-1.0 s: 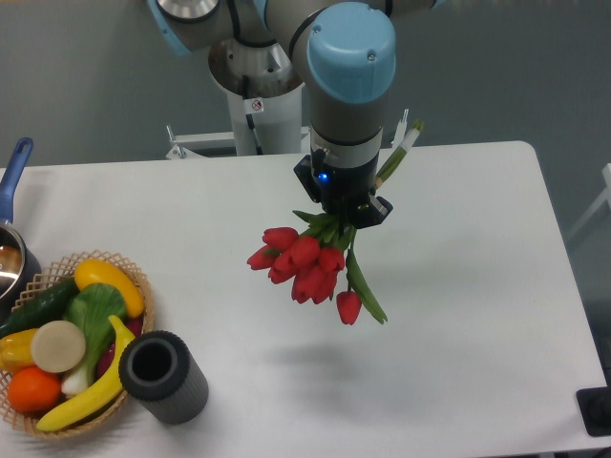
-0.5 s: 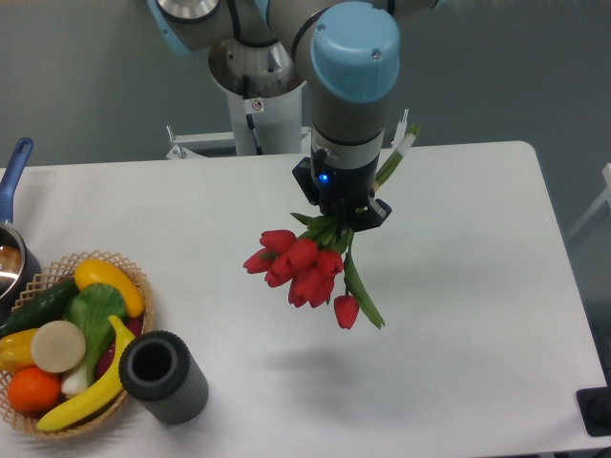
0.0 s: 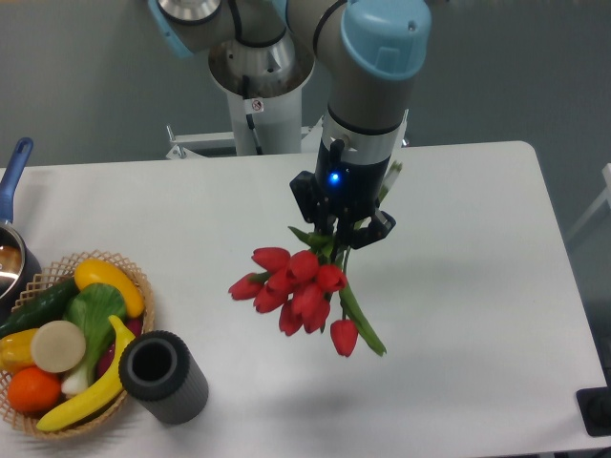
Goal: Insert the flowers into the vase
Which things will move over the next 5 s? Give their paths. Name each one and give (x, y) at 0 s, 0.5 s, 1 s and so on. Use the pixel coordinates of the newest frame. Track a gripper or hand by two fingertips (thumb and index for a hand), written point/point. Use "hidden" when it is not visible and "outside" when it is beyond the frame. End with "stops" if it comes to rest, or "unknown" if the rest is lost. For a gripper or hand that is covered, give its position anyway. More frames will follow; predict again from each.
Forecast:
red tulip bouquet: (310, 279) (261, 310) (221, 316) (198, 315) (184, 317) (146, 330) (112, 340) (88, 357) (76, 374) (69, 381) (69, 381)
gripper: (332, 255)/(328, 253) (279, 291)/(275, 289) (236, 303)/(230, 298) (218, 302)/(210, 295) (212, 322)/(204, 313) (168, 338)/(161, 328) (133, 346)/(125, 333) (117, 366)/(109, 350) (105, 383)/(97, 367) (91, 388)/(83, 372) (93, 389)/(85, 373)

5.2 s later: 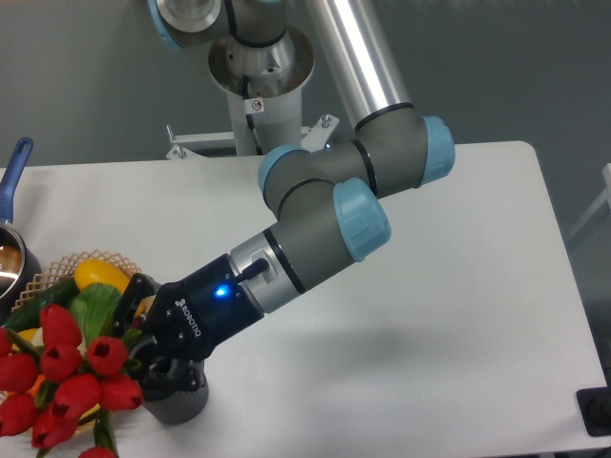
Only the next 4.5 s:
red tulip bouquet: (70, 381) (84, 374) (106, 359) (116, 343) (121, 335) (127, 329) (127, 329) (127, 329) (132, 320) (176, 250)
dark grey cylindrical vase: (164, 377) (164, 377) (164, 377) (173, 365) (175, 362) (175, 362) (175, 362) (175, 361) (179, 350) (208, 289)
human hand: outside outside outside outside outside outside outside outside (156, 385)/(223, 354) (186, 321)/(244, 298)
gripper: (97, 388)/(89, 372) (111, 384)/(104, 369) (133, 366)/(125, 349) (141, 351)/(133, 334) (147, 349)/(136, 325) (165, 344)/(144, 304) (179, 337)/(154, 292) (234, 297)/(195, 248) (313, 248)/(261, 213) (383, 235)/(326, 212)

